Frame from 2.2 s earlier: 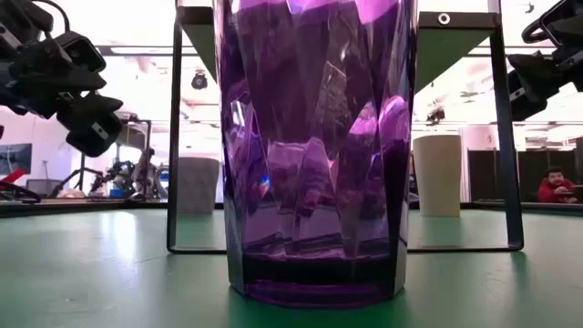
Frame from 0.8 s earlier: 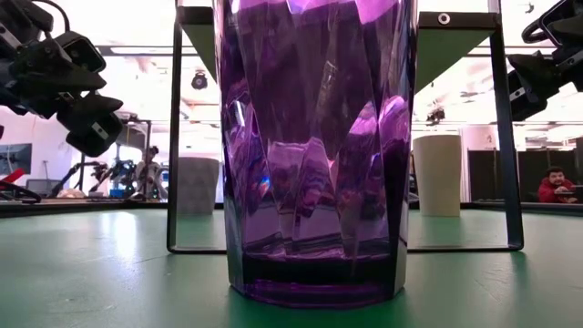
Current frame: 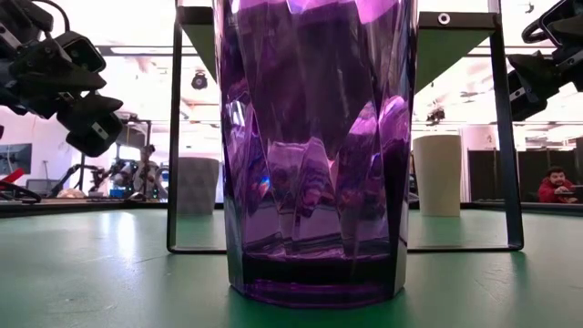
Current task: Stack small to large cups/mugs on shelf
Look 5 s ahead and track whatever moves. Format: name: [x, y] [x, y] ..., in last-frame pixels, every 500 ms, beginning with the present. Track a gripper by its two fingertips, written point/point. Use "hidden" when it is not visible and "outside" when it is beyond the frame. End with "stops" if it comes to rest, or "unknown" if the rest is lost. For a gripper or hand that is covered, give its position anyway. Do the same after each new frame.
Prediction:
left gripper: [106, 83]/[123, 103] [119, 68]/[133, 89] [135, 36]/[147, 58] [134, 15]/[148, 36] [123, 7]/[142, 24] [121, 0]/[143, 11] outside outside outside outside outside
right gripper: [507, 57]/[497, 80] [494, 39]/[486, 62] [475, 11]/[467, 36] [472, 0]/[461, 27] [478, 0]/[464, 26] [482, 0]/[466, 27] [475, 1]/[460, 34] [472, 2]/[458, 37] [472, 7]/[459, 43] [475, 18]/[463, 53] [477, 19]/[464, 53]

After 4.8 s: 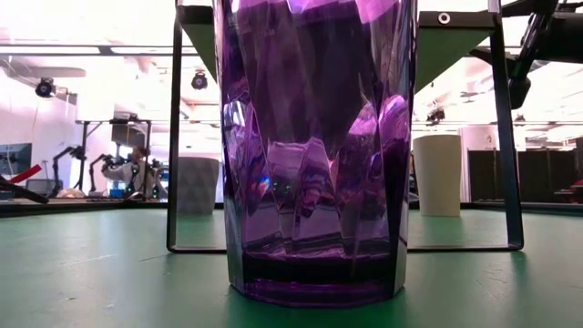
purple faceted tumbler: [315, 141] [315, 141] [315, 141] [337, 148] [414, 102] [537, 9] [454, 7] [370, 4] [286, 2] [279, 2] [272, 3]
right gripper: [478, 16]/[466, 52] [474, 23]/[460, 56] [472, 26]/[457, 58] [472, 26]/[457, 58] [472, 26]/[457, 58] [470, 26]/[455, 59] [465, 17]/[451, 43] [460, 9]/[446, 27] [455, 0]/[442, 11] [421, 0]/[411, 20] [387, 0]/[381, 28]

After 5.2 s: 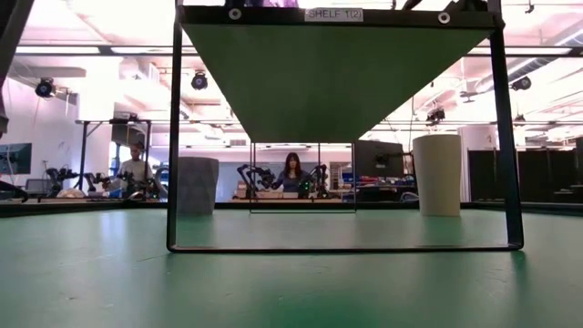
left gripper: outside outside outside [278, 33]/[271, 39] [278, 35]/[271, 41] [279, 35]/[273, 41] [282, 35]/[275, 41] [287, 34]/[277, 41] [281, 32]/[265, 42] [263, 30]/[242, 41] [256, 33]/[236, 44]
right gripper: [373, 0]/[369, 32] [351, 9]/[348, 40] [328, 18]/[327, 48] [311, 24]/[311, 54] [302, 28]/[302, 54] [296, 34]/[296, 51] [297, 38]/[297, 47] [299, 38]/[299, 47] [303, 38]/[303, 47] [311, 38]/[311, 47] [314, 38]/[314, 47]

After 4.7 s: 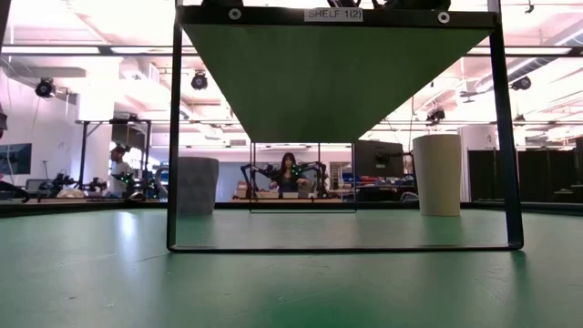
left gripper: [253, 29]/[232, 40] [258, 35]/[238, 46] [257, 40]/[238, 51] [240, 48]/[221, 58] [223, 56]/[203, 65] [224, 51]/[206, 60] [216, 45]/[203, 55] [195, 43]/[187, 55] [170, 43]/[166, 56] [169, 45]/[164, 60] [168, 48]/[162, 62]
right gripper: [314, 38]/[314, 47] [314, 37]/[315, 48] [320, 33]/[323, 54] [347, 39]/[354, 58] [375, 44]/[385, 63] [392, 44]/[405, 61] [422, 46]/[438, 60] [451, 65]/[468, 75] [475, 95]/[490, 101] [459, 123]/[475, 127] [448, 149]/[462, 151]

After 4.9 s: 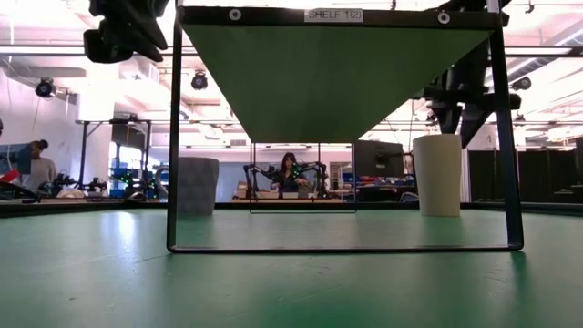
tall cream cup: [438, 175] [439, 174] [440, 152] [445, 80] [395, 29] [330, 10] [317, 12] [317, 18] [312, 26] [306, 33] hidden
left gripper: [168, 47]/[162, 62] [169, 49]/[163, 63] [169, 51]/[164, 65] [171, 55]/[166, 68] [183, 55]/[175, 70] [199, 33]/[187, 60] [234, 29]/[219, 62] [273, 32]/[255, 68] [273, 32]/[255, 68] [273, 32]/[255, 68] [270, 36]/[252, 71]
right gripper: [447, 146]/[463, 149] [453, 160]/[458, 160] [450, 135]/[456, 137] [455, 57]/[462, 59] [406, 8]/[413, 9] outside outside [335, 0]/[344, 0] [329, 8]/[339, 9] [321, 13]/[338, 17] [322, 11]/[345, 18]

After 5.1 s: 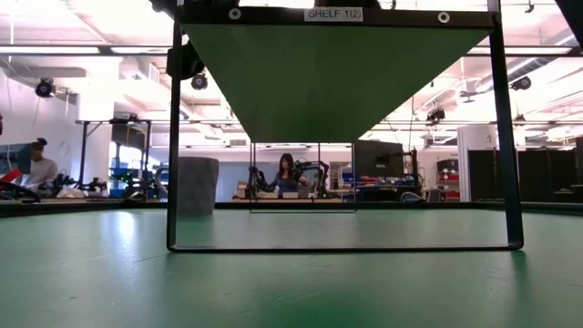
gray textured mug: [192, 186] [192, 186] [192, 186] [192, 186] [192, 186] [192, 186] [192, 186] [192, 186] [187, 179] [164, 105] [196, 41]
left gripper: [269, 36]/[251, 71] [232, 50]/[220, 76] [153, 64]/[146, 73] [169, 87]/[160, 94] [184, 110]/[175, 116] [196, 133]/[186, 138] [190, 154]/[181, 158] [186, 167]/[179, 169] [178, 161]/[173, 163] [163, 81]/[158, 82] [193, 21]/[188, 21]

